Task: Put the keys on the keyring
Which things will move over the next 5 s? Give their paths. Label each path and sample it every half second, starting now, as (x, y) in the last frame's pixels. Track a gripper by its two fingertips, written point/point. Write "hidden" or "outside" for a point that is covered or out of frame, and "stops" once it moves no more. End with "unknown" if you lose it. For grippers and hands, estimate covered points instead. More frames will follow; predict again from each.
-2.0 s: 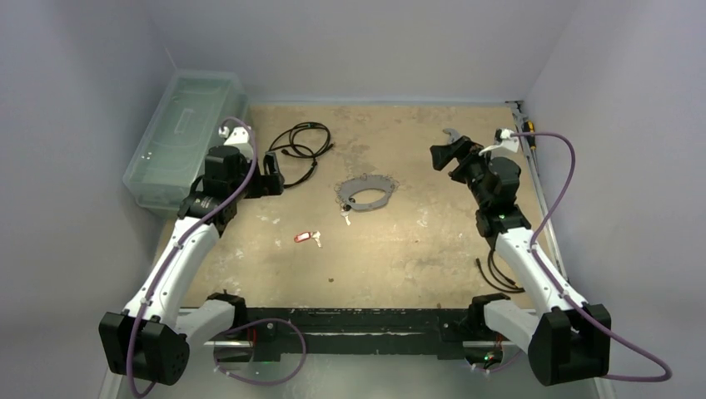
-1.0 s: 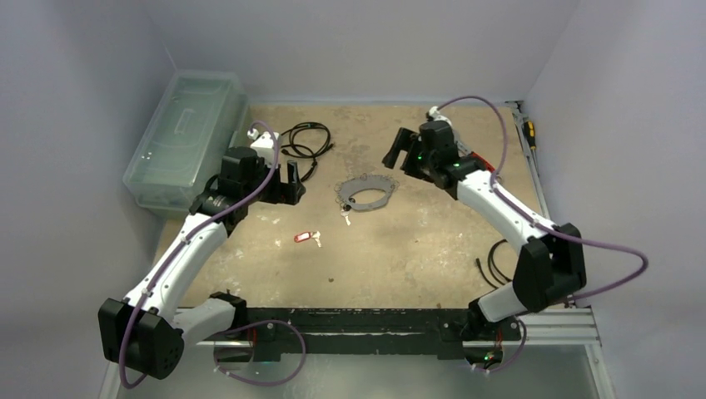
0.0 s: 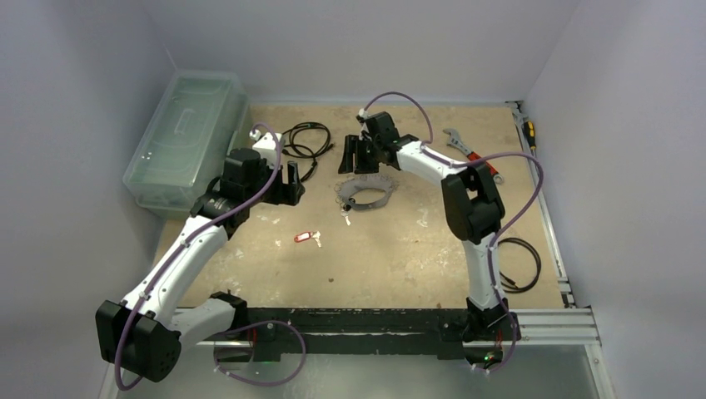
large metal keyring plate with key: (365, 193) (365, 193) (365, 193) (365, 193) (363, 195) (365, 197) (360, 192) (347, 180) (351, 185) (354, 200) (354, 207)
robot's left gripper: (279, 184)/(303, 189) (280, 184)/(303, 189) (280, 185)/(303, 189) (281, 185)/(304, 190) (281, 185)/(303, 190) (284, 186)/(305, 190) (291, 184)/(310, 190) (292, 180)/(310, 187) (293, 171)/(312, 182) (316, 168)/(328, 188) (333, 176)/(336, 193)
robot's right gripper: (341, 171)/(356, 172) (341, 174)/(355, 173) (344, 177)/(355, 176) (350, 176)/(354, 175) (351, 176)/(351, 176) (354, 179)/(354, 179) (353, 174)/(353, 174) (357, 162)/(357, 162) (360, 168)/(360, 168) (364, 178)/(364, 178) (360, 190)/(360, 190)

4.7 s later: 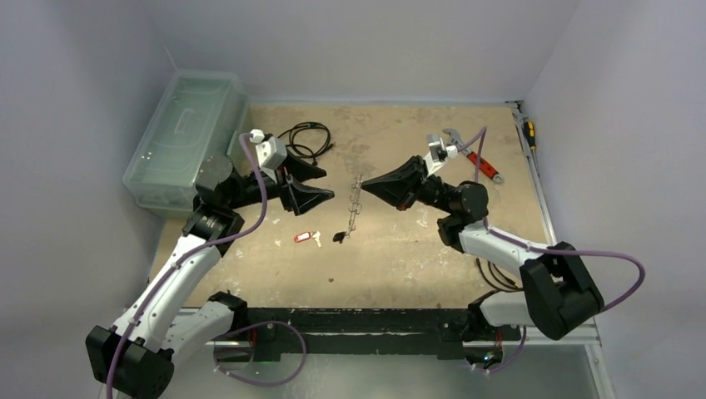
large metal keyring plate with key: (354, 205) (354, 208) (356, 211) (359, 213) (357, 213) (351, 211) (350, 210) (351, 208) (345, 206) (340, 205) (344, 218)
robot's left gripper: (327, 172)/(334, 192) (336, 178)/(338, 195) (340, 181)/(342, 190) (345, 186)/(346, 193) (347, 188)/(347, 193) (347, 188)/(348, 194) (347, 188)/(348, 194) (346, 188)/(346, 189) (344, 187)/(344, 188) (339, 192)/(340, 193) (336, 195)/(336, 197)
robot's right gripper: (363, 183)/(363, 183) (358, 191)/(358, 191) (358, 187)/(358, 187) (355, 188)/(355, 188) (354, 189)/(354, 189) (354, 185)/(354, 185) (352, 184)/(352, 184) (350, 186)/(350, 186) (348, 193)/(348, 186) (348, 198)/(350, 183) (349, 206)/(349, 195)

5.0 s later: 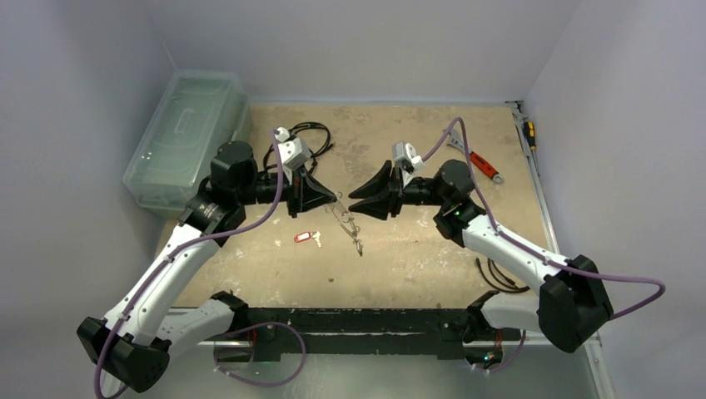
robot's left gripper: (336, 195)/(336, 197) (337, 200)/(338, 202) (340, 203)/(340, 204) (341, 204)/(341, 205) (340, 193)/(344, 210) (322, 176)/(335, 207) (324, 187)/(330, 208) (331, 191)/(334, 203) (334, 193)/(336, 201) stops
robot's right gripper: (349, 206)/(349, 195) (347, 201)/(346, 192) (346, 202)/(345, 195) (343, 202)/(343, 199) (342, 204)/(342, 204) (346, 199)/(346, 199) (350, 190)/(350, 190) (347, 196)/(347, 196) (341, 201)/(341, 201) stops

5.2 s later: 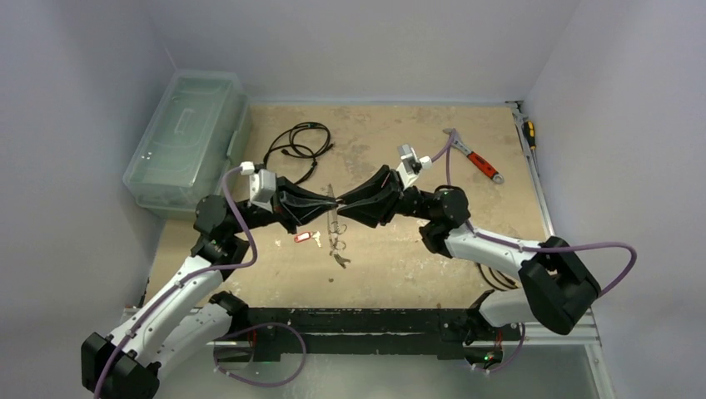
large metal keyring plate with key: (333, 218) (335, 220) (341, 227) (343, 228) (344, 229) (342, 227) (335, 218) (342, 222) stops
robot's left gripper: (337, 199)/(337, 201) (335, 201)/(335, 202) (336, 206)/(337, 208) (338, 208)/(338, 209) (339, 208)/(339, 210) (339, 207)/(339, 209) (333, 186)/(337, 220) (334, 194)/(336, 213) (335, 197)/(337, 208) (340, 199)/(340, 205) (337, 194)/(339, 211)

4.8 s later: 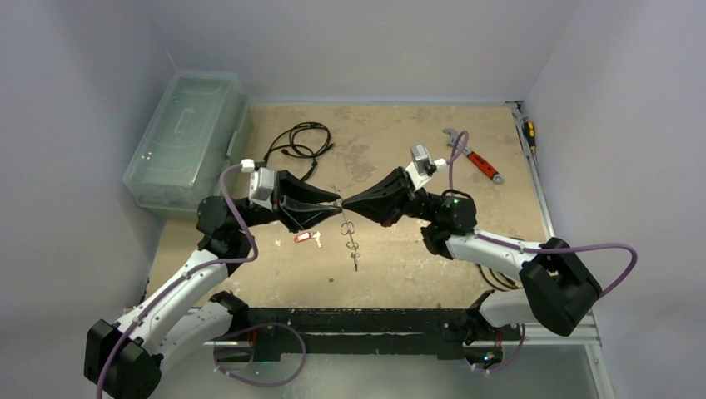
robot's right gripper: (343, 202)/(343, 202) (348, 199)/(348, 199) (347, 197)/(347, 197) (346, 197)/(346, 197) (345, 197)/(345, 197) (345, 196)/(345, 196) (346, 202)/(344, 191) (346, 204)/(348, 185) (344, 199)/(346, 186) (343, 201)/(343, 199) (342, 198)/(342, 198)

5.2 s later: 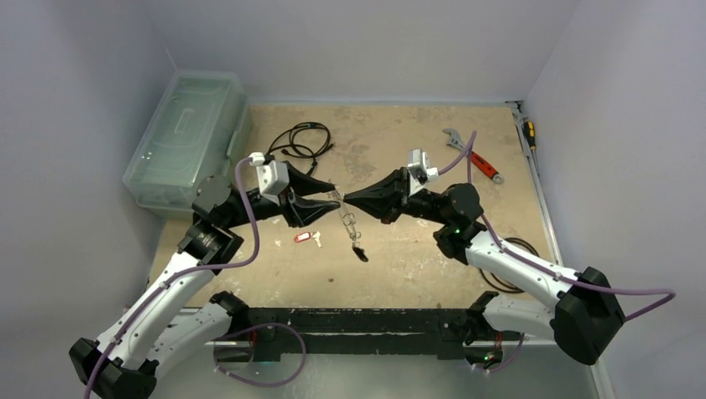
large metal keyring plate with key: (344, 215) (353, 213) (346, 214) (347, 214) (347, 215) (346, 215) (335, 208) (302, 197) (292, 190) (287, 191) (283, 192)
robot's left gripper: (336, 187)/(340, 202) (336, 186)/(339, 200) (341, 191)/(342, 200) (343, 193)/(343, 198) (344, 193)/(344, 195) (344, 195)/(344, 197) (334, 191)/(335, 192) (293, 180)/(294, 181) (276, 178)/(278, 178) (267, 175)/(269, 175) (267, 176)/(268, 177)
robot's right gripper: (344, 197)/(344, 197) (351, 194)/(351, 194) (349, 194)/(349, 194) (348, 194)/(348, 194) (348, 194)/(348, 194) (347, 199)/(346, 188) (349, 192)/(361, 167) (345, 197)/(360, 182) (328, 227)/(334, 212) (317, 234)/(319, 219) (311, 234)/(312, 226)

